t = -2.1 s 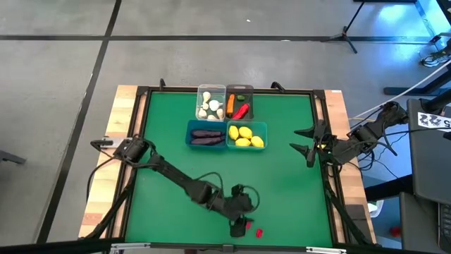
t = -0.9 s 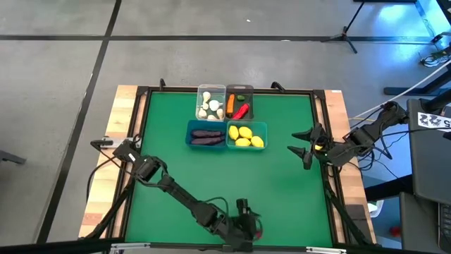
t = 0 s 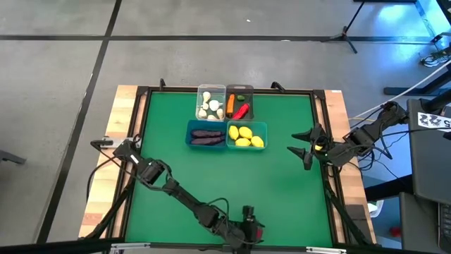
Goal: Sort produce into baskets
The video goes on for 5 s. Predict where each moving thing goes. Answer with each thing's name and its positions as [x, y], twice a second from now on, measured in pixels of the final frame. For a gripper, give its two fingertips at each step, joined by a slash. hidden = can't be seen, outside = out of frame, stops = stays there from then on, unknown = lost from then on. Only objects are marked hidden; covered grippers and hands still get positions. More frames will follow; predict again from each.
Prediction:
robot's left gripper: [265, 228]/[264, 241] [262, 228]/[261, 240] [262, 211]/[261, 223] [261, 181]/[261, 192] [257, 178]/[258, 189] [256, 183]/[256, 189] [258, 175]/[259, 181] [247, 118]/[249, 123] [241, 89]/[244, 93] [242, 97]/[245, 101] [245, 103]/[250, 112]

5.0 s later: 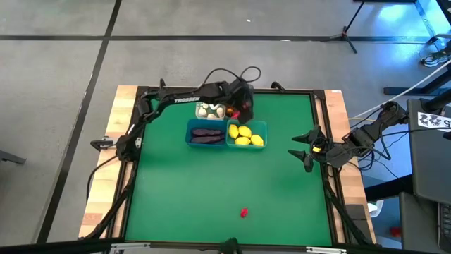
robot's left gripper: [245, 103]/[250, 112] [232, 126]/[233, 140] [179, 147]/[184, 159] [198, 170]/[202, 179] [210, 175]/[214, 181] [219, 190]/[220, 202] [240, 185]/[241, 197] [247, 201]/[250, 214] [245, 204]/[249, 216] [244, 201]/[248, 213] [244, 204]/[247, 211]

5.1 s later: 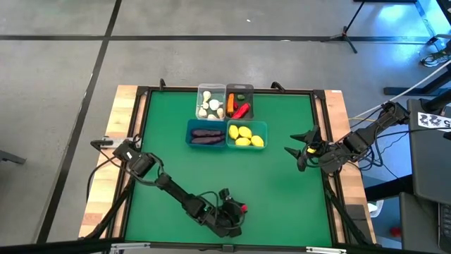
small red pepper: [243, 208] [245, 182] [241, 130] [235, 94] hidden hidden [237, 107] stops
robot's left gripper: [245, 206]/[247, 212] [249, 187]/[251, 192] [242, 126]/[244, 130] [234, 90]/[237, 93] [238, 97]/[242, 102] [241, 99]/[245, 105] [188, 88]/[188, 102] [161, 112]/[160, 124] [174, 137]/[172, 148] [174, 143]/[172, 154] [177, 147]/[176, 158]
robot's right gripper: [285, 148]/[290, 137] [285, 148]/[290, 137] [285, 147]/[291, 137] [286, 147]/[292, 136] [286, 146]/[292, 135] [285, 145]/[292, 134] [289, 141]/[294, 130] [305, 153]/[301, 139] [299, 163]/[294, 149] [292, 169]/[288, 155] [292, 170]/[288, 156]

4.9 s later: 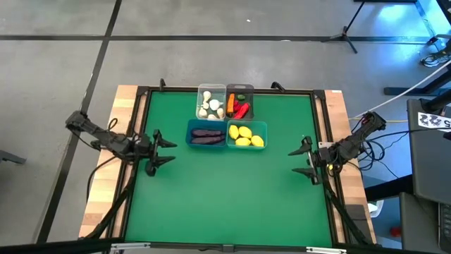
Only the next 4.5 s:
robot's left gripper: [177, 147]/[175, 158] [175, 158]/[170, 170] [172, 155]/[165, 166] [175, 160]/[169, 171] stops

